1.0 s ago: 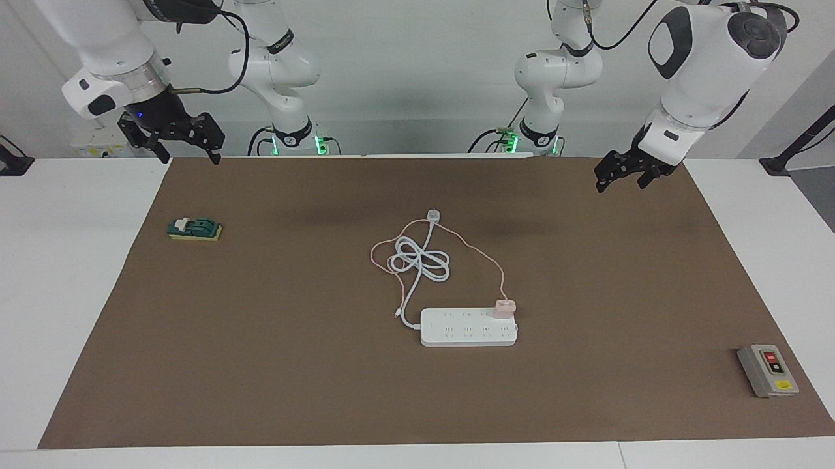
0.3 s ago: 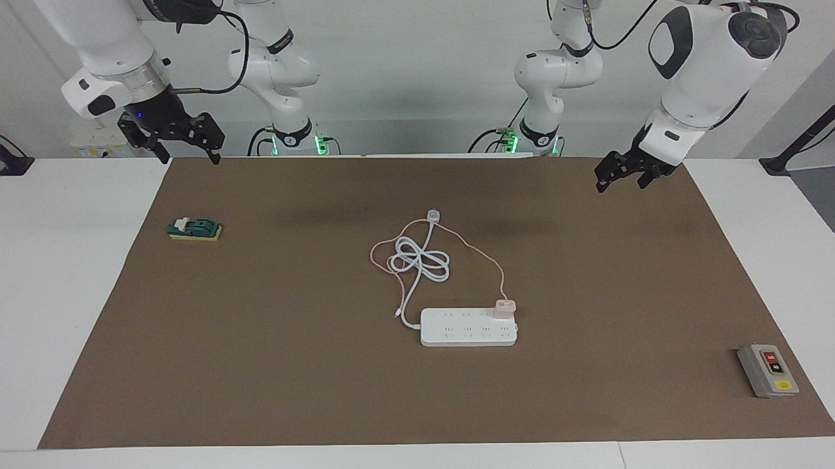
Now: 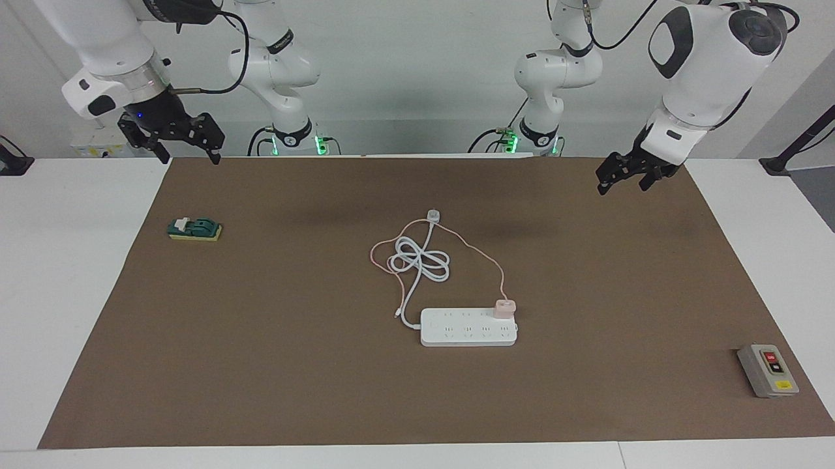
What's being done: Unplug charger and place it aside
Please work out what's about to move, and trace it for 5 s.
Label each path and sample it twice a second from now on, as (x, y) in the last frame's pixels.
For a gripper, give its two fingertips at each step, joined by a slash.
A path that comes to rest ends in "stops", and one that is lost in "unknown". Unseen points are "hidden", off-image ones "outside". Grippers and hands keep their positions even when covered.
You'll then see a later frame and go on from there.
robot's left gripper: (604, 191)/(642, 187) (603, 207)/(636, 196) (595, 246)/(609, 221) (573, 279)/(568, 246) (550, 300)/(540, 265) (534, 331)/(523, 295) (519, 328)/(510, 293) (506, 324)/(499, 295) (506, 321)/(501, 299) (505, 317)/(503, 307) (505, 317)/(503, 307)
robot's right gripper: (169, 160)/(216, 161) (214, 170)/(252, 178) (292, 195)/(318, 214) (375, 224)/(387, 253) (416, 256)/(420, 291) (429, 277)/(433, 314) (444, 297)/(450, 332) (441, 301)/(449, 336) (440, 305)/(447, 339) stops

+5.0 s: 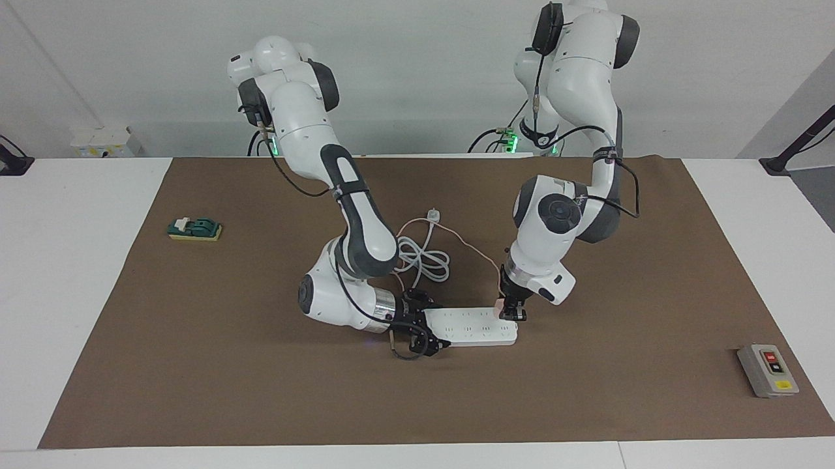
pink charger with cable: (505, 307) (509, 303) (566, 277) (633, 248) (642, 246) (606, 245) stops
robot's left gripper: (505, 317)/(503, 307) (509, 313)/(507, 302) (571, 286)/(568, 274) (634, 256)/(636, 245) (638, 246)/(647, 242) (618, 244)/(651, 238) (631, 216)/(668, 211) (618, 180)/(659, 177) (608, 185)/(649, 183) stops
robot's right gripper: (441, 311)/(448, 343) (441, 311)/(448, 343) (441, 311)/(448, 343) (441, 310)/(449, 343) (430, 307)/(438, 342) (392, 285)/(404, 317) (304, 257)/(334, 273) (212, 242)/(259, 239) (156, 193)/(207, 188) (164, 168)/(214, 164) (175, 173)/(223, 171)

